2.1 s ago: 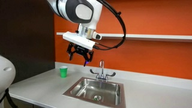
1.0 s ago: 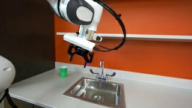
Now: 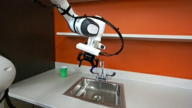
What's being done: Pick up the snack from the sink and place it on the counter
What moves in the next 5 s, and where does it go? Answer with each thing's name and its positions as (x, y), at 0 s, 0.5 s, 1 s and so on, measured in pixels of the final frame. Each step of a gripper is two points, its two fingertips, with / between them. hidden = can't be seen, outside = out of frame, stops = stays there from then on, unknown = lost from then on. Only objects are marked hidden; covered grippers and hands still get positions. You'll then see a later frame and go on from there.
gripper: (91, 71)/(80, 67) (93, 74)/(83, 70) (95, 79)/(86, 75) (96, 84)/(86, 81) (96, 89)/(87, 85) (94, 94)/(86, 90) (94, 97)/(86, 93) (96, 99)/(88, 94) stops

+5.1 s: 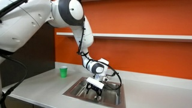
gripper: (96, 99)/(87, 94) (96, 99)/(87, 95) (95, 101)/(87, 96) (96, 101)/(89, 95) (96, 102)/(90, 96) (96, 103)/(90, 97) (95, 103)/(89, 98) (95, 104)/(89, 98) (94, 105)/(89, 100) (92, 104)/(90, 102) (93, 104)/(90, 101)

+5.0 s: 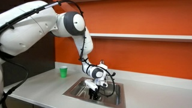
green snack packet: hidden (91, 99) (91, 96) (90, 92) (89, 88) (87, 85) (83, 83) (78, 82) (74, 81) (72, 83) (69, 85)
gripper: (93, 104)/(90, 101) (94, 101)/(91, 99) (96, 97)/(93, 95) (96, 93)/(93, 91) (94, 89)/(91, 87) (91, 85)/(88, 84) (88, 83)/(85, 82) (84, 81)/(80, 81) (78, 81)/(74, 81) (75, 83)/(70, 83) (72, 85)/(68, 85)

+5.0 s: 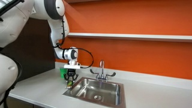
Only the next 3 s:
gripper: (72, 85)/(68, 85) (72, 85)/(68, 85) (74, 84)/(66, 84) (77, 82)/(68, 82) (81, 79)/(72, 79) (84, 80)/(75, 80) (86, 85)/(76, 84)

